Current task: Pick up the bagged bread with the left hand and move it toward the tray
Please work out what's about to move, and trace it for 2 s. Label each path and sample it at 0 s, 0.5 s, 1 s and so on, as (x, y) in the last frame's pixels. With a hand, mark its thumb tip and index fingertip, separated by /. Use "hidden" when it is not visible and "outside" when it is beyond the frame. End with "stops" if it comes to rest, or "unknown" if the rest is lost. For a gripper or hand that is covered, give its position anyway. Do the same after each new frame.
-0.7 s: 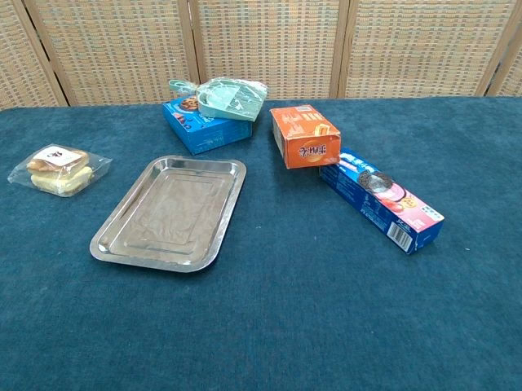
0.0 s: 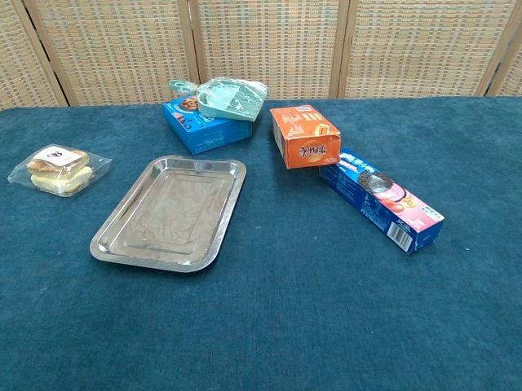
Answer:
bread in clear plastic bag: (60, 170) (60, 170) (63, 170) (91, 146) (148, 188)
five-fingered robot hand: outside (29, 179)/(64, 114) (61, 182)/(77, 141) (90, 163)/(108, 121) (141, 202)/(168, 160)

